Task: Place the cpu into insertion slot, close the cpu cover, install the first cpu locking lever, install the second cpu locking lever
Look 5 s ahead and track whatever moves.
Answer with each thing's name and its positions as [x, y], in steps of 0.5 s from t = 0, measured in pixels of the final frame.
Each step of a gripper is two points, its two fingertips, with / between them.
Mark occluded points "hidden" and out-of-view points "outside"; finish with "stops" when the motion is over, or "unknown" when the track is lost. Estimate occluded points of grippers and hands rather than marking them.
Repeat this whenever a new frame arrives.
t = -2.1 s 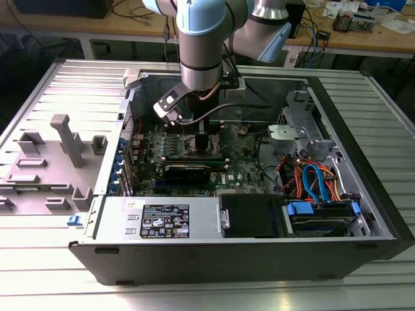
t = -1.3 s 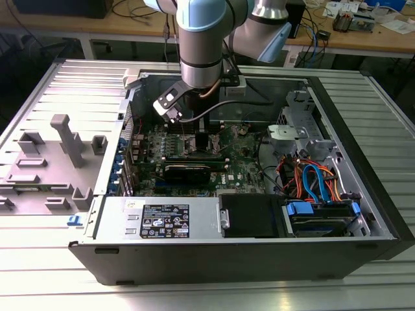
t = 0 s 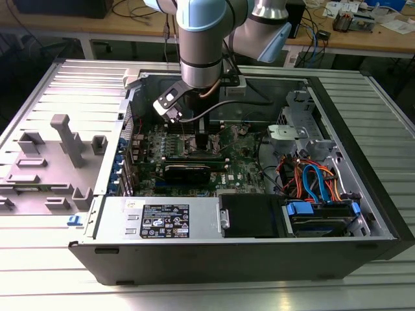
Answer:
gripper: [201, 150]/[201, 137] [201, 146]/[201, 142] [201, 144]/[201, 144] [201, 144]/[201, 144] [201, 143]/[201, 143] stops

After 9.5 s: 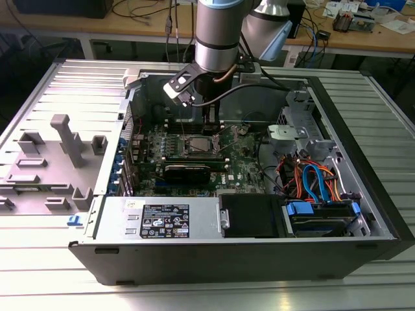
gripper: [207, 134]/[207, 134] [207, 134]/[207, 134] [208, 134]/[208, 134] [209, 134]/[209, 134] [210, 134]/[210, 133] [213, 134]/[213, 133] [215, 134]/[215, 134] stops

